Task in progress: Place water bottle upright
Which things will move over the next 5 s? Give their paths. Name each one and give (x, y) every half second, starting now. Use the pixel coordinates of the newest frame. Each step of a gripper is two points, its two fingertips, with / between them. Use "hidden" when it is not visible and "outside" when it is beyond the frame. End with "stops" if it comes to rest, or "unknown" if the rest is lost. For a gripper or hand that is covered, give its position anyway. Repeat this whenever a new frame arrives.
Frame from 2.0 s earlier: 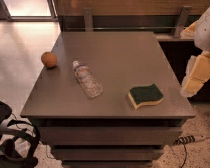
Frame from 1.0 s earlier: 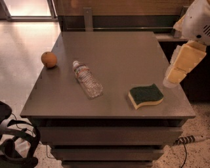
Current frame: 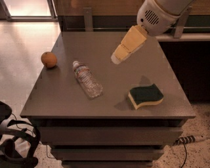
robot gripper with yellow fingers: (115, 61)/(150, 31) (89, 57)/(130, 37) (87, 56)/(130, 38) (77, 59)/(123, 41) (72, 63)/(118, 47) (66, 69)/(112, 52) (62, 76)/(107, 60) (64, 81)/(106, 67) (70, 83)/(103, 72) (79, 83)/(98, 75) (80, 82)/(98, 74)

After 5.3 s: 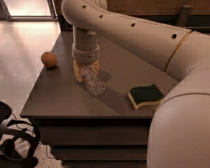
clear plastic water bottle: (90, 77) (94, 73) (98, 64) (103, 51) (106, 39) (101, 39) (97, 38) (95, 36) (91, 38) (90, 38) (84, 42)
robot gripper with yellow fingers: (80, 82)/(97, 74) (84, 77)/(101, 68) (87, 68)/(104, 58) (91, 56)/(105, 46) (94, 45)/(105, 35) (90, 44)/(101, 34) (86, 43)/(95, 32) (84, 42)/(93, 31) (81, 45)/(90, 33) (80, 45)/(89, 34) (74, 48)/(82, 37)

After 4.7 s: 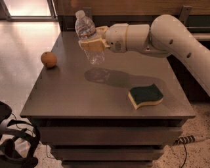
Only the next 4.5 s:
clear plastic water bottle: (90, 38) (82, 44) (77, 49) (76, 54) (75, 56) stops
robot gripper with yellow fingers: (80, 45)/(89, 34) (72, 49)/(81, 38) (67, 53)/(76, 43) (66, 58)/(75, 48) (65, 59)/(74, 50) (64, 59)/(73, 50) (64, 59)/(73, 50) (64, 59)/(73, 50) (64, 59)/(73, 50) (61, 64)/(71, 46)

